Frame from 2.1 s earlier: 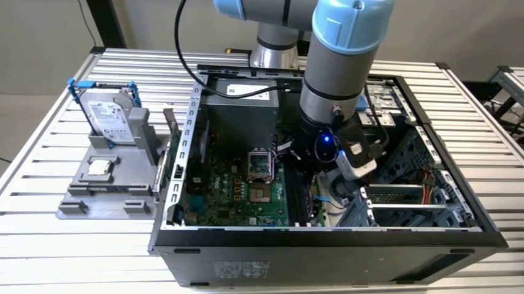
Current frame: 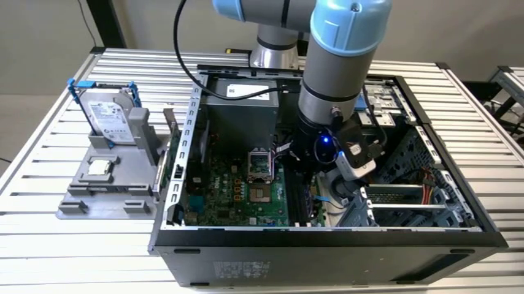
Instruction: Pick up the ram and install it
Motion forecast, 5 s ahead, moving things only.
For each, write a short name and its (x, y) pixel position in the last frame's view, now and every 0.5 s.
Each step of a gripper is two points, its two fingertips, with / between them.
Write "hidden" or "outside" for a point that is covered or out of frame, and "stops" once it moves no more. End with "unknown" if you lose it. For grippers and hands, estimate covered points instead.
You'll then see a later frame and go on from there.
gripper: (306, 181)/(306, 181) (305, 181)/(305, 181) (305, 181)/(305, 181) (305, 181)/(305, 181) (305, 182)/(305, 182) (305, 182)/(305, 182) (304, 182)/(304, 182) (304, 184)/(304, 184) (304, 184)/(304, 184) (304, 184)/(304, 184) (327, 178)/(283, 179)

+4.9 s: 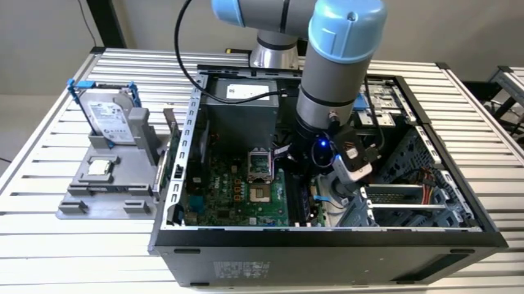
gripper: (327, 179)/(283, 180) (330, 173)/(284, 173) (332, 168)/(286, 168) (308, 172)/(308, 172) stops

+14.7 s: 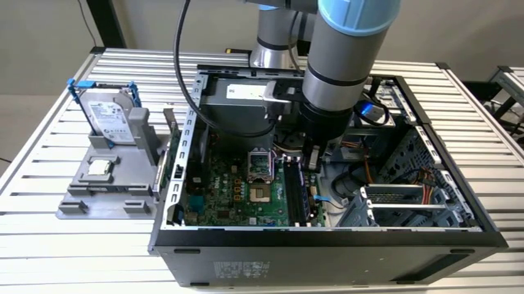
gripper: (307, 169)/(307, 169) (308, 172)/(308, 172) (307, 175)/(307, 175) (305, 178)/(305, 178) (303, 179)/(303, 179) (305, 180)/(305, 180) (305, 180)/(305, 180) (305, 182)/(305, 182) (304, 185)/(304, 185) (305, 182)/(305, 182) (308, 176)/(308, 176)

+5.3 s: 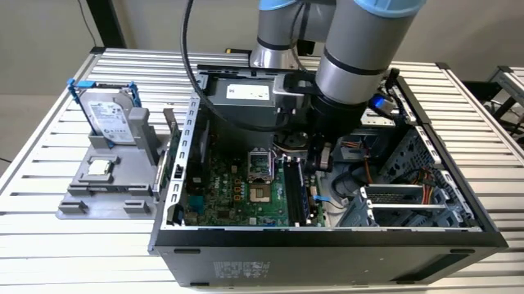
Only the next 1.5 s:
gripper: (309, 171)/(309, 171) (312, 164)/(312, 164) (315, 156)/(315, 156) (316, 153)/(316, 153)

